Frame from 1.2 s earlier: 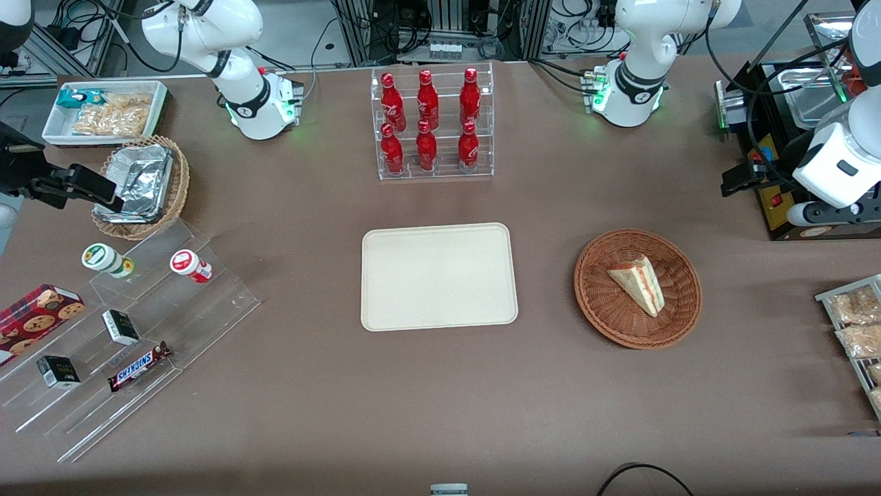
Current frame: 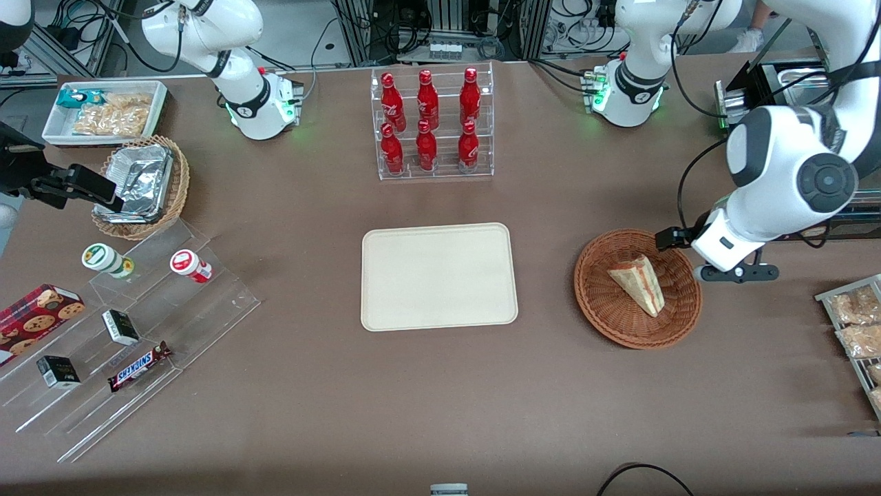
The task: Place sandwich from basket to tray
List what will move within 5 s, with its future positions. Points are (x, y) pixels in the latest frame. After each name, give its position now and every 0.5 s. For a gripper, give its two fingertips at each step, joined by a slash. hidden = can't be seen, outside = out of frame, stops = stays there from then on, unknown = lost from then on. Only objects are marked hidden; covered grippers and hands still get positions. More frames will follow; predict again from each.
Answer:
triangular sandwich: (637, 284) (637, 284) (637, 284) (637, 284) (637, 284) (610, 284) (574, 284) (516, 284) (460, 279) (438, 275) (435, 275)
gripper: (662, 247)/(705, 246) (633, 265)/(668, 250) (631, 282)/(656, 256) (628, 287)/(651, 261) (629, 282)/(643, 268) (639, 271)/(646, 266) (584, 261)/(590, 260) (513, 263)/(519, 263) (456, 261)/(463, 260) (434, 260)/(440, 259) (432, 263)/(442, 261)

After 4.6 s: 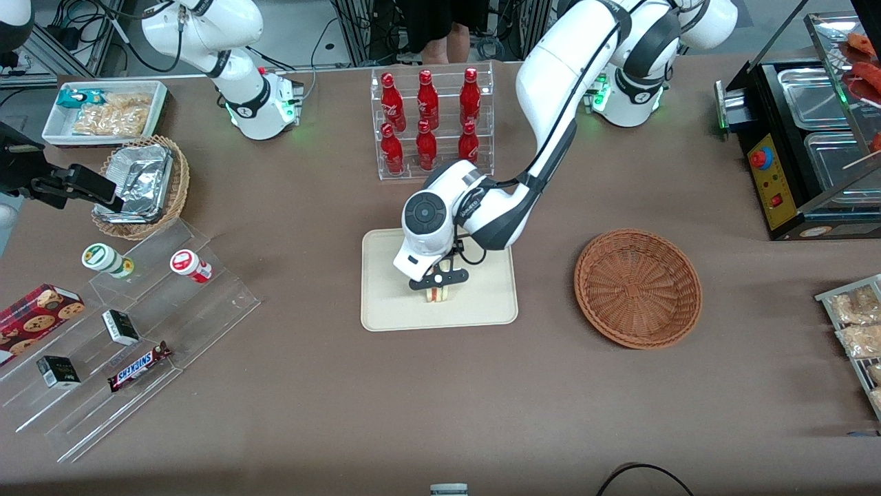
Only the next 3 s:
gripper: (433, 260)/(439, 259) (427, 264)/(443, 261) (425, 260)/(463, 251) (492, 269)/(533, 258) (572, 266)/(616, 261) (639, 244)/(687, 238) (704, 221)/(757, 219)

